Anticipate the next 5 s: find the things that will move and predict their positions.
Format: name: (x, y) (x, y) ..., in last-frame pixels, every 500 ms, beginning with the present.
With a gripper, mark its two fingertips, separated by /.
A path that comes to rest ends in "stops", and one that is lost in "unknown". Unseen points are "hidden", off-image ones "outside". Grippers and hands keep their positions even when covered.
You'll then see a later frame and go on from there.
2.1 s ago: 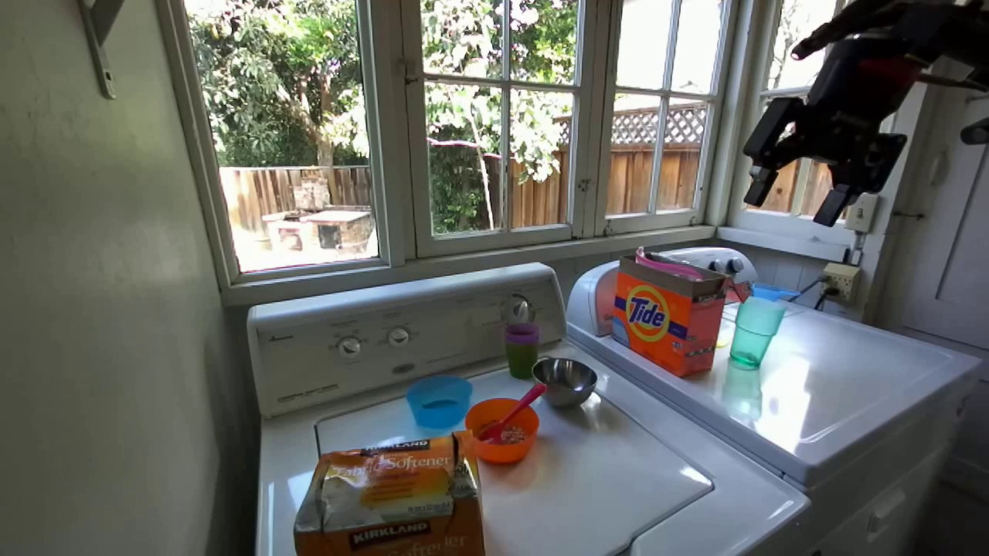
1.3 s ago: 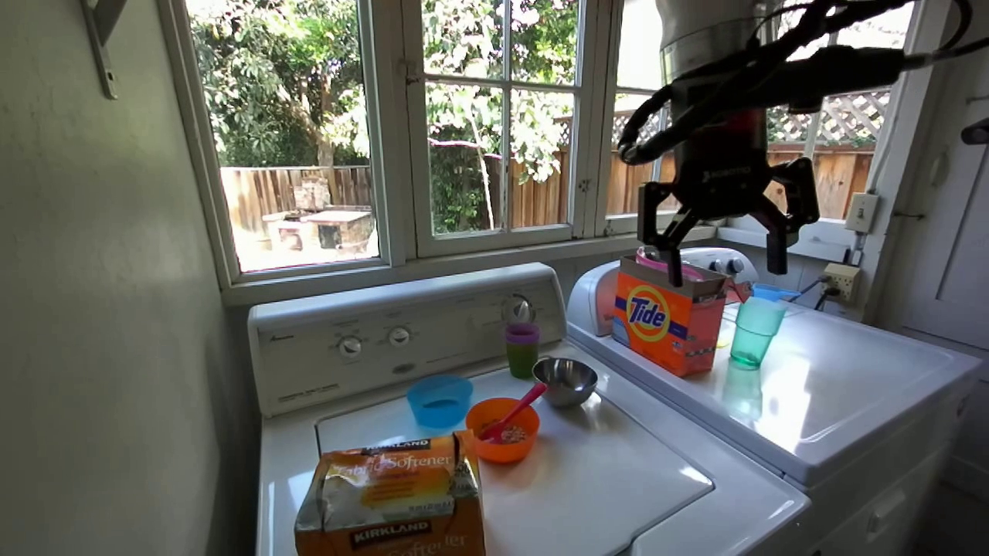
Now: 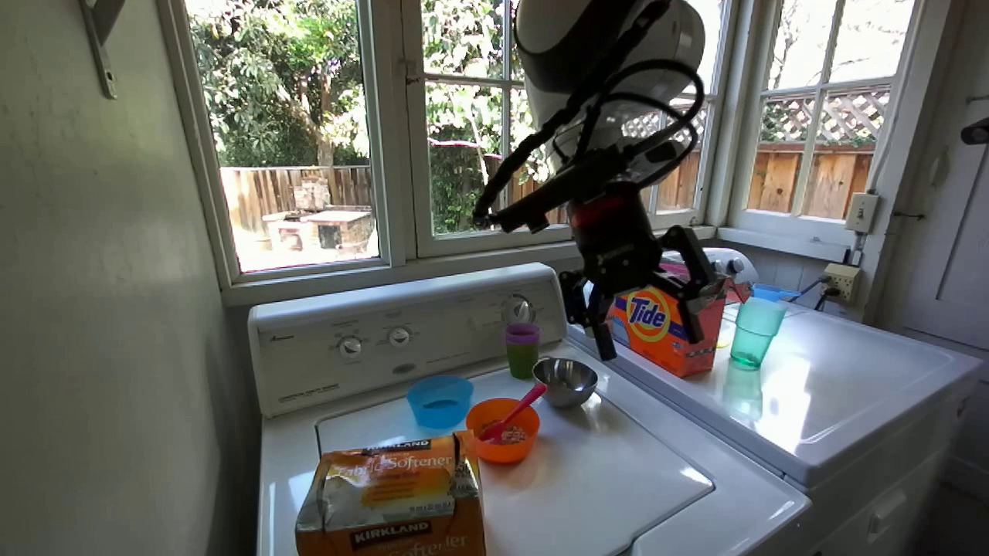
gripper: (697, 342)/(616, 359) (626, 373)/(577, 369) (601, 366)/(563, 356) (587, 354)/(549, 332) (583, 379)/(542, 352) (588, 404)/(549, 377) (585, 397)/(547, 371) (557, 402)/(522, 377) (553, 412)/(521, 389) (552, 405)/(523, 386) (544, 404)/(533, 397)

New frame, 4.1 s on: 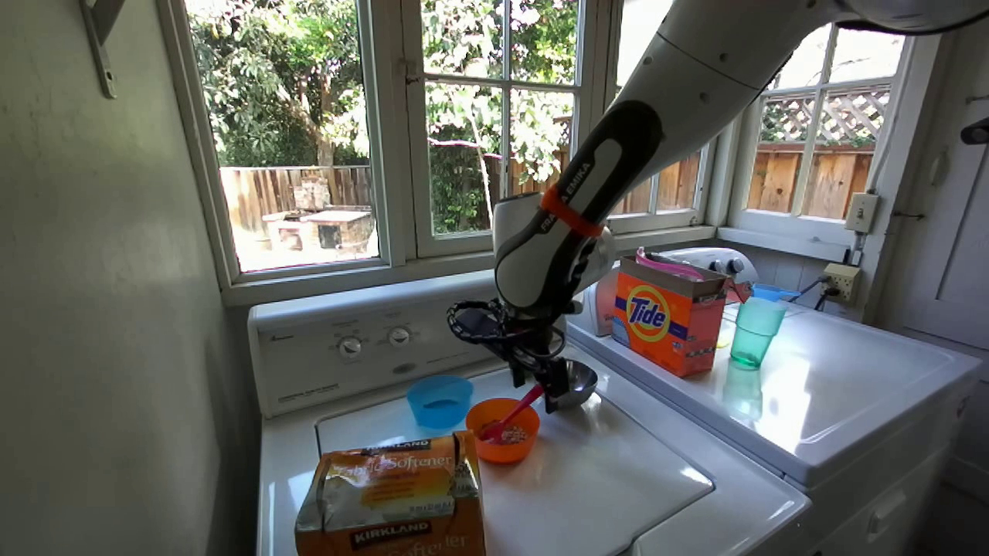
pink plastic spoon: (512, 414) (512, 414) (508, 414) (508, 412) (522, 392) (524, 391) (527, 390) (531, 392) (533, 398) (530, 404) (525, 411)
gripper: (552, 409)/(521, 386) (550, 405)/(527, 390) (543, 403)/(534, 397) (543, 400)/(534, 394) (556, 369)/(547, 364) (553, 360)/(542, 355) (550, 353)/(540, 348) (556, 358)/(546, 352) (558, 364)/(549, 358) (555, 373)/(546, 367) (551, 384)/(542, 378)

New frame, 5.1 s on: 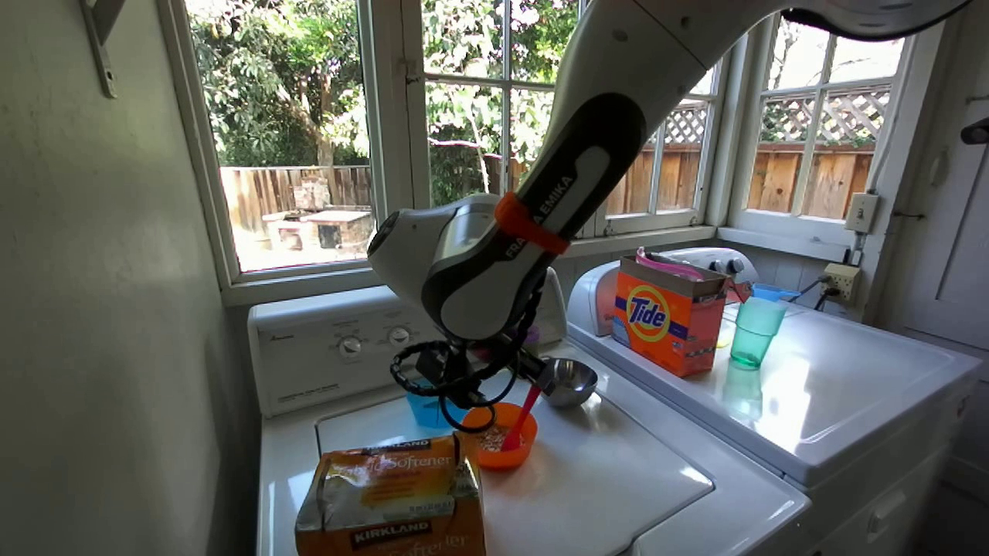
pink plastic spoon: (524, 412) (517, 430) (513, 445) (508, 449) (499, 449) (495, 440) (496, 429) (497, 423) (498, 417) (499, 412) (500, 409)
orange plastic bowl: (499, 436) (499, 449) (494, 460) (492, 460) (482, 459) (477, 454) stops
gripper: (550, 387)/(541, 382) (544, 403)/(535, 398) (546, 421)/(538, 416) (550, 430)/(542, 426) (538, 436)/(531, 431) (532, 431)/(525, 426) (533, 425)/(526, 420) (534, 419)/(528, 413) (535, 411)/(529, 405) stops

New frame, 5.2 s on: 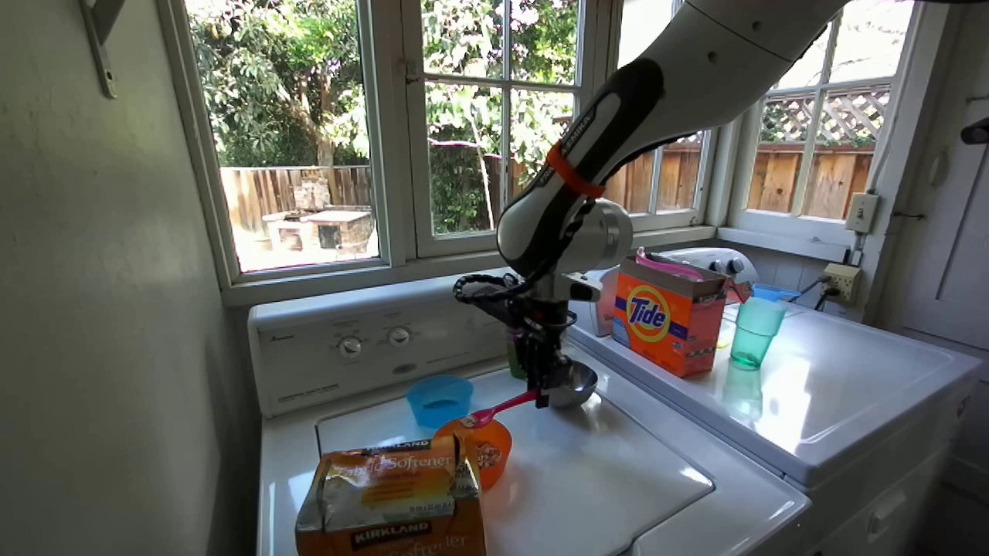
pink plastic spoon: (501, 408) (525, 400) (546, 392) (565, 385) (582, 381) (592, 378) (598, 374) (606, 367) (607, 359) (607, 351) (603, 341)
gripper: (542, 406)/(534, 400) (566, 402)/(558, 396) (593, 396)/(587, 390) (607, 392)/(601, 386) (629, 392)/(623, 386) (632, 391)/(627, 385) (642, 385)/(638, 379) (644, 378)/(642, 373) (644, 365)/(641, 358) (643, 350)/(638, 342) (636, 333)/(629, 325)

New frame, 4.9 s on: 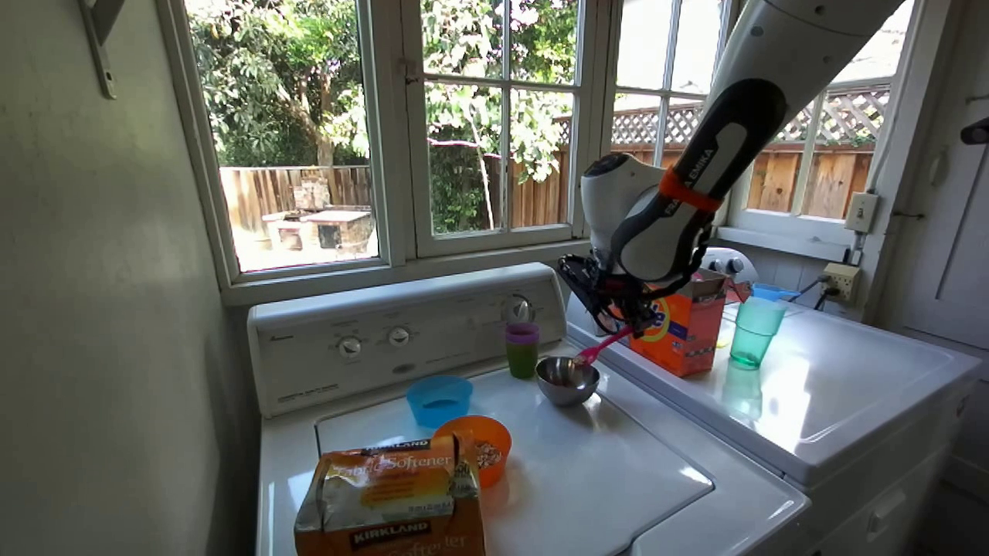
pink plastic spoon: (606, 343) (588, 329) (588, 325) (594, 331) (599, 339) (594, 351) (574, 371) (562, 377) (552, 377) (541, 377) (527, 378)
gripper: (638, 336)/(632, 329) (618, 313)/(610, 306) (618, 305)/(609, 298) (621, 310)/(612, 303) (643, 317)/(635, 310) (622, 350)/(612, 343) (601, 375)/(589, 370) (616, 372)/(604, 366) (599, 363)/(588, 357) (572, 349)/(560, 343) (549, 348)/(536, 343)

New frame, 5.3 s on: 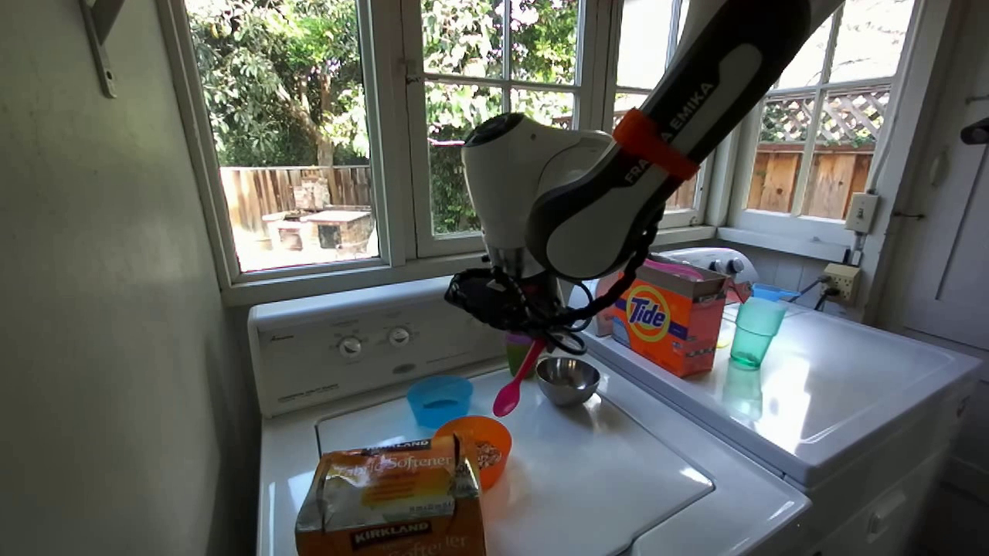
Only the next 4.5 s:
pink plastic spoon: (519, 378) (529, 387) (535, 381) (524, 375) (502, 391) (494, 403) (493, 410) (484, 411) (475, 412) (476, 420)
gripper: (550, 347)/(538, 342) (558, 347)/(545, 343) (563, 339)/(551, 335) (555, 332)/(543, 327) (533, 353)/(523, 348) (519, 363)/(510, 358) (520, 373)/(510, 367) (511, 373)/(501, 368) (497, 379)/(487, 374) (499, 389)/(488, 385)

